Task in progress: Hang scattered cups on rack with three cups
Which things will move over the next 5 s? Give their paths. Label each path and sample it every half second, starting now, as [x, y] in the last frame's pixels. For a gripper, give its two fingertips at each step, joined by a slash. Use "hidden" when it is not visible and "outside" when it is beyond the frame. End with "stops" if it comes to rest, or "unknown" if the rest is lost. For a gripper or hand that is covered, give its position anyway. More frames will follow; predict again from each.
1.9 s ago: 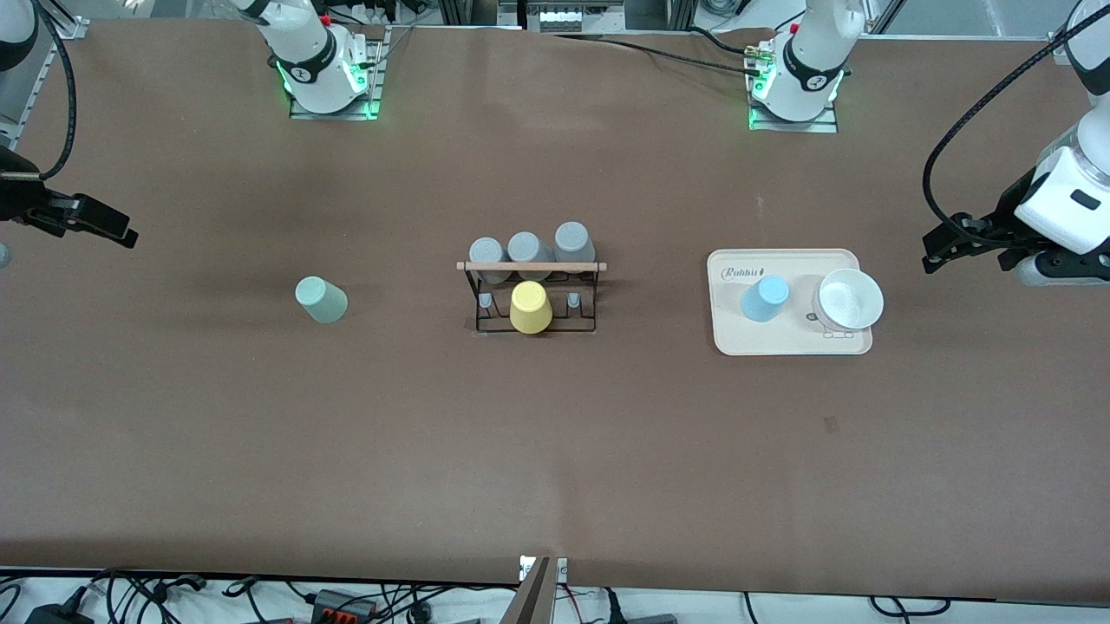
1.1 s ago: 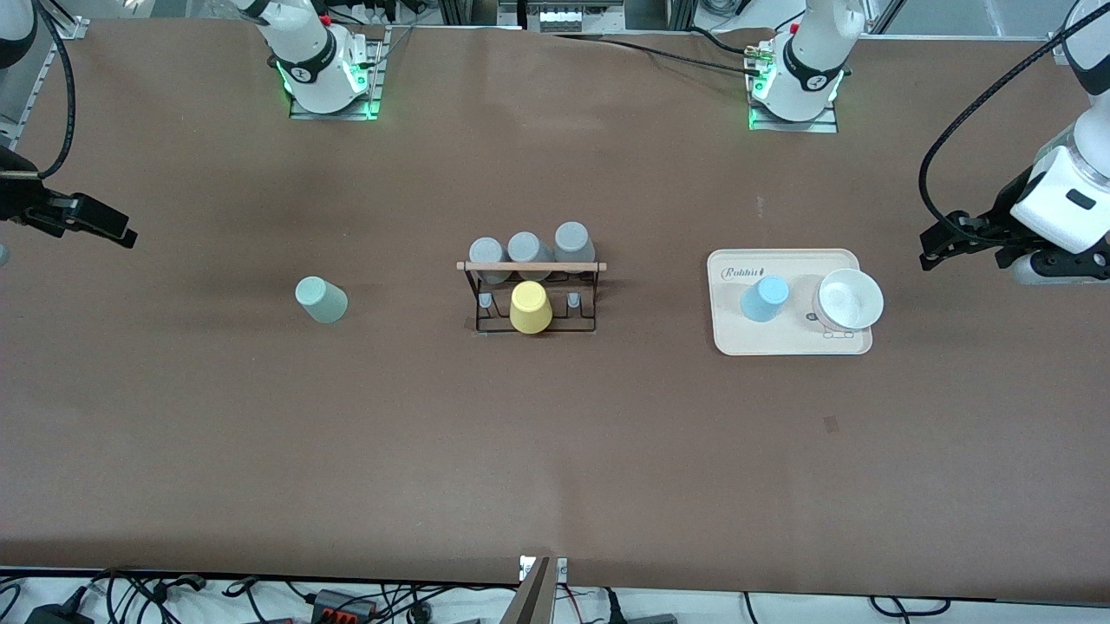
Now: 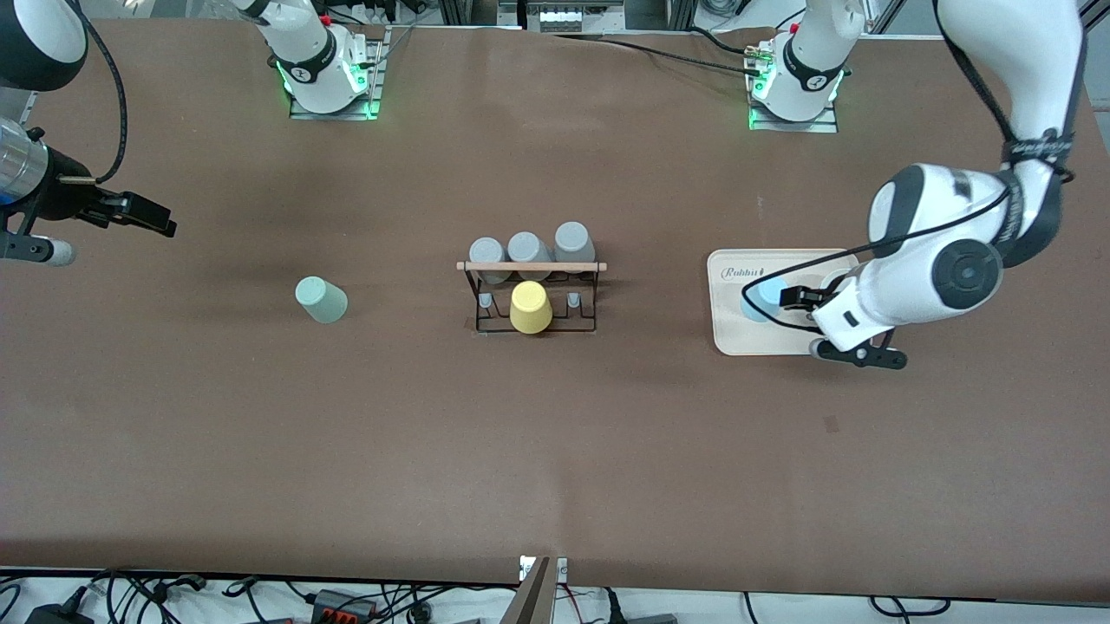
light blue cup: [765, 298] [765, 298] [765, 298] [765, 298] [765, 298] [767, 301] [776, 306] [767, 321] [676, 327] [605, 312] hidden
robot's left gripper: [788, 305]/[840, 312] [751, 302]/[799, 308] [751, 297]/[798, 302] [753, 293]/[798, 297] [752, 292]/[795, 295] [757, 292]/[788, 293] [765, 296]/[798, 297] [759, 307]/[798, 312] [668, 307]/[706, 318] [598, 288]/[636, 297] [567, 274]/[605, 277]

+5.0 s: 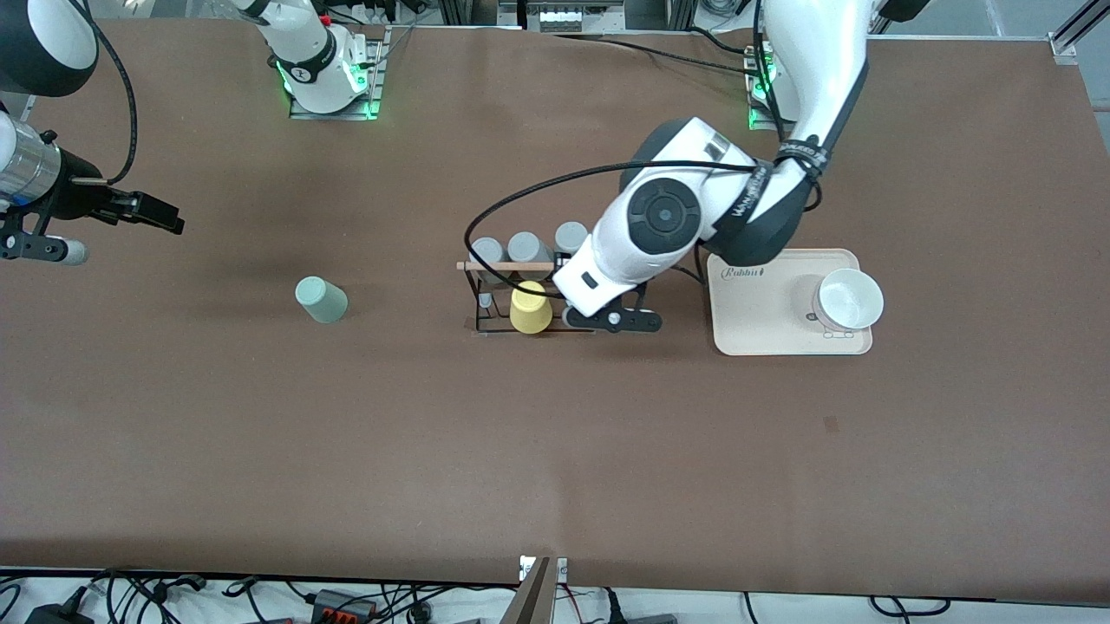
robot's left gripper: [571, 276]/[609, 279] [563, 278]/[601, 281] [563, 284]/[600, 286] [561, 286]/[597, 288] [555, 292]/[590, 294] [549, 295]/[599, 298] [619, 320]/[675, 315] [760, 347]/[821, 337] [912, 342]/[980, 339] [943, 309]/[1015, 304] [941, 285]/[1013, 283]
robot's right gripper: [120, 219]/[178, 228] [120, 219]/[178, 228] [119, 220]/[178, 228] [117, 221]/[175, 230] [144, 243]/[197, 251] [239, 277]/[289, 277] [271, 295]/[320, 292] [284, 296]/[331, 292] [289, 298]/[335, 294] stops

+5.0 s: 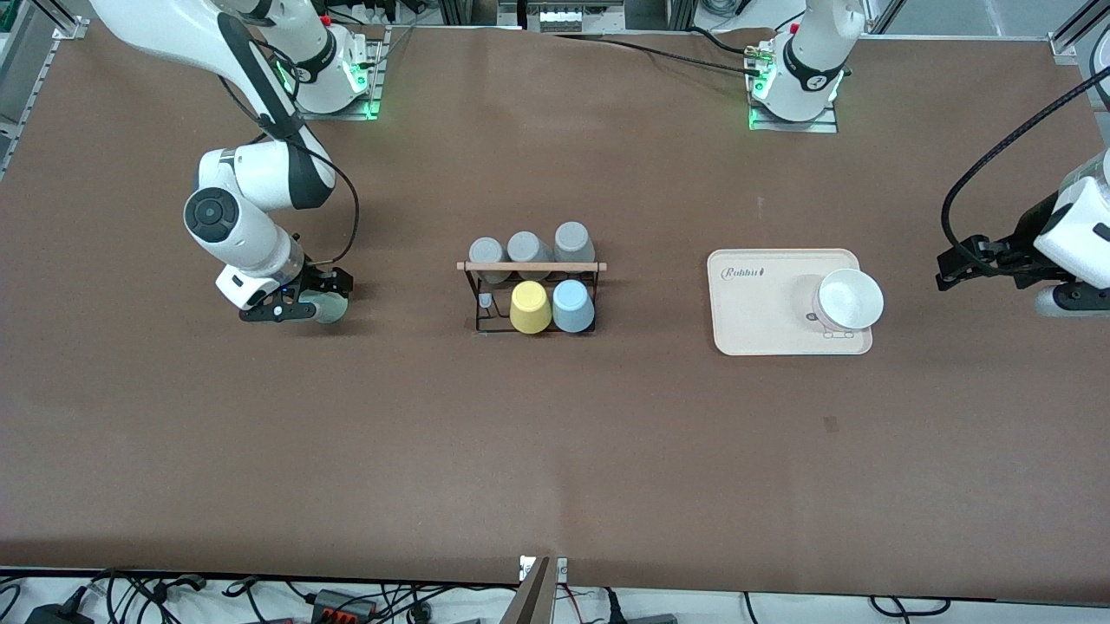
mint green cup: [321, 300] [321, 300] [309, 298] [296, 297] [299, 301] [363, 313] [436, 306] [459, 303] [477, 300] stops
robot's left gripper: [941, 283]/[1013, 282] [936, 269]/[1005, 267] [943, 269]/[1013, 266] [949, 267]/[1020, 264] stops
robot's right gripper: [298, 296]/[343, 293] [298, 295]/[343, 292] [305, 294]/[336, 293] [280, 288]/[314, 287] [272, 287]/[311, 290] [341, 298]/[378, 305] [420, 287]/[456, 296] [439, 283]/[475, 291] [453, 281]/[489, 288] [464, 282]/[499, 288] [467, 284]/[501, 290]

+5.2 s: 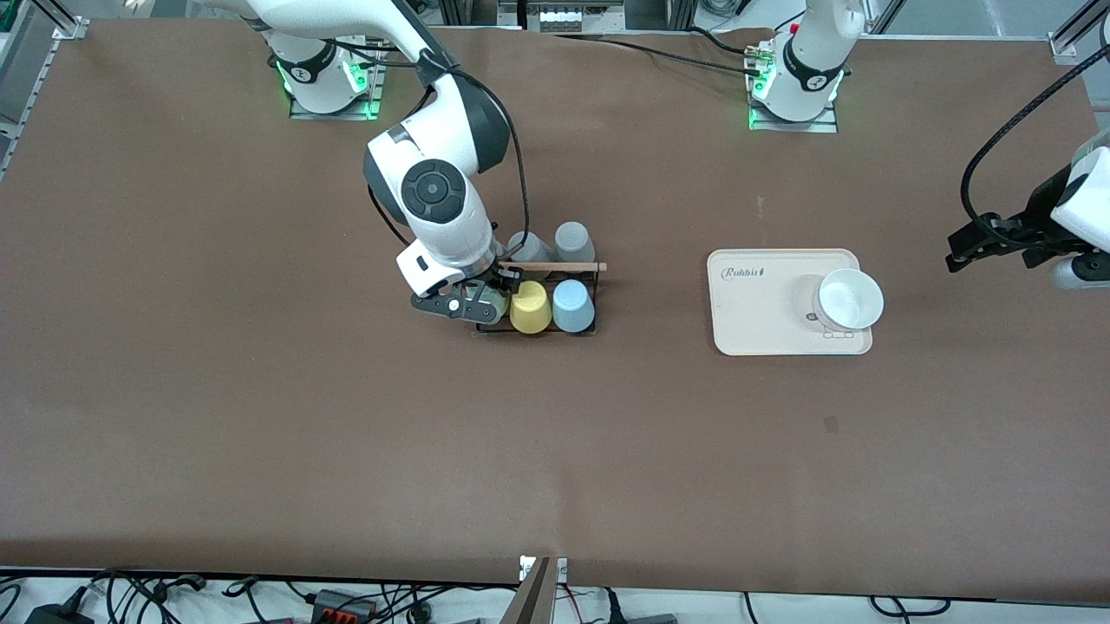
robot's right gripper: [468, 284]/[502, 291] [471, 289]/[504, 294] [467, 289]/[508, 295] [454, 286]/[504, 295] [378, 276]/[433, 291] [190, 276]/[249, 291] [44, 234]/[107, 253] [55, 238]/[122, 250] [55, 238]/[122, 250] [55, 239]/[123, 250] [76, 237]/[144, 245]

